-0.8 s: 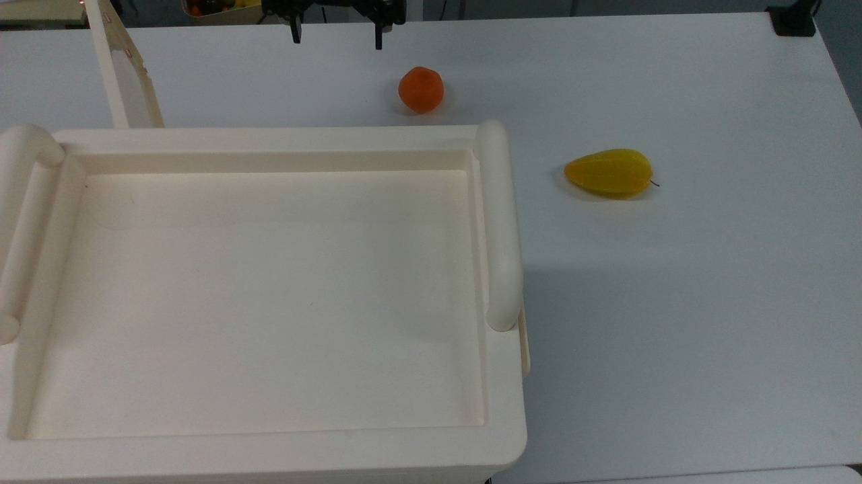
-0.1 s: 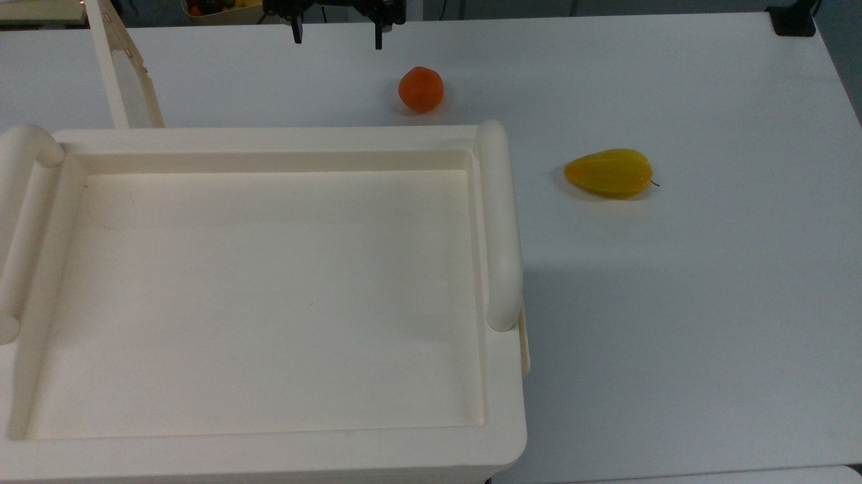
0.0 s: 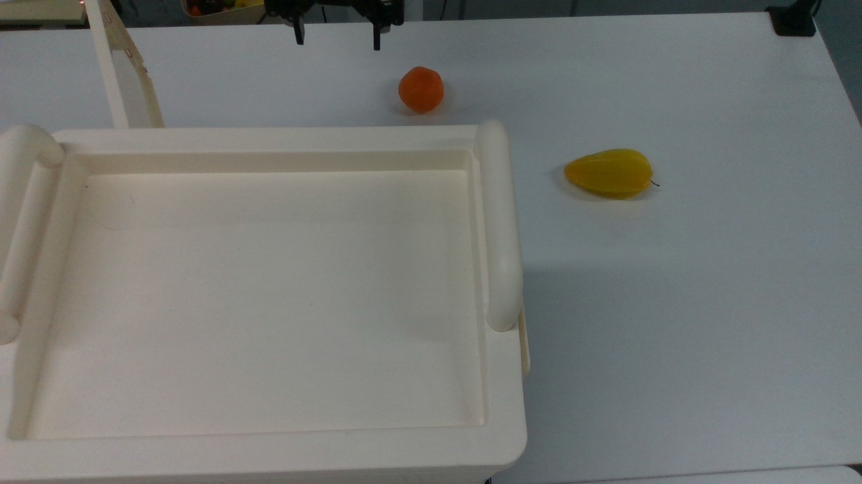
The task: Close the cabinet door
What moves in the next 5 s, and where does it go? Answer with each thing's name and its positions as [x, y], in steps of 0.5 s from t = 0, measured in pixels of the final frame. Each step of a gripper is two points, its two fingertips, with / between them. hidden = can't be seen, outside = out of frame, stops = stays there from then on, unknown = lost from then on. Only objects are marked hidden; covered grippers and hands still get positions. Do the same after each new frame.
gripper: [306, 44]/[377, 49] [338, 53]/[347, 54] [318, 44]/[319, 44] [220, 8]/[221, 8] outside [37, 9]/[38, 9] [103, 53]/[104, 53] [231, 78]/[231, 78] [314, 124]/[314, 124] [330, 127]/[331, 128] [348, 73]/[349, 73]

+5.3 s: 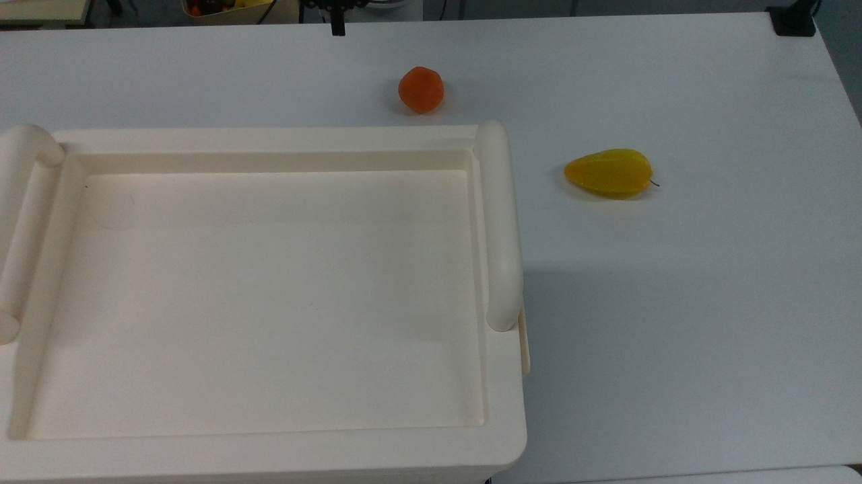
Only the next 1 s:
gripper: [341, 36]/[341, 36] [326, 33]/[350, 33] [296, 24]/[370, 24]

